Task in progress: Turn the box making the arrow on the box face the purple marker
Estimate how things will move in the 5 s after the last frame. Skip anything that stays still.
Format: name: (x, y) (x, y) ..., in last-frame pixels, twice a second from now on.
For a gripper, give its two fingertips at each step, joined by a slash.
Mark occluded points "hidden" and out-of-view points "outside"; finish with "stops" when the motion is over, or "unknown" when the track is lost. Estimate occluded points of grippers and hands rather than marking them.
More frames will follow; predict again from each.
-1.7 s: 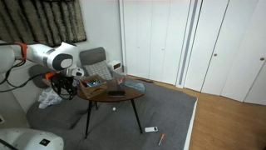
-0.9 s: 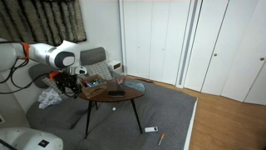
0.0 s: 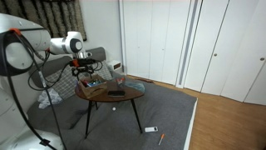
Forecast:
gripper: (91, 79)/(80, 81) (92, 78)/(81, 80) (96, 77)/(85, 79) (101, 73)/(92, 76) (105, 73)/(97, 76) (105, 74)/(97, 77) (104, 78)/(99, 80) (103, 79)/(101, 80) (104, 80)/(100, 81) (102, 80)/(101, 81) (104, 79)/(103, 79)

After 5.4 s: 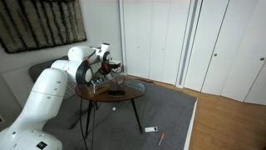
cardboard box with arrow: (96, 83) (95, 78) (94, 72) (94, 67) (94, 62) (92, 65) (93, 69) (94, 72) (97, 75) (98, 78) (98, 79)
gripper: (105, 77)/(105, 78) (104, 77)/(104, 77) (104, 74)/(104, 74) (105, 64)/(104, 64) (106, 61)/(106, 60) (106, 64)/(106, 63) (106, 67)/(106, 67) (107, 73)/(107, 73) (107, 77)/(106, 76) (105, 78)/(105, 77) (104, 81)/(104, 80)

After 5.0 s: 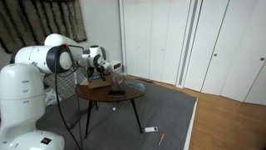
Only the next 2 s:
gripper: (104, 81)/(104, 80) (104, 84)/(104, 83) (103, 83)/(102, 81) (98, 75)/(94, 70) (98, 71)/(91, 68)

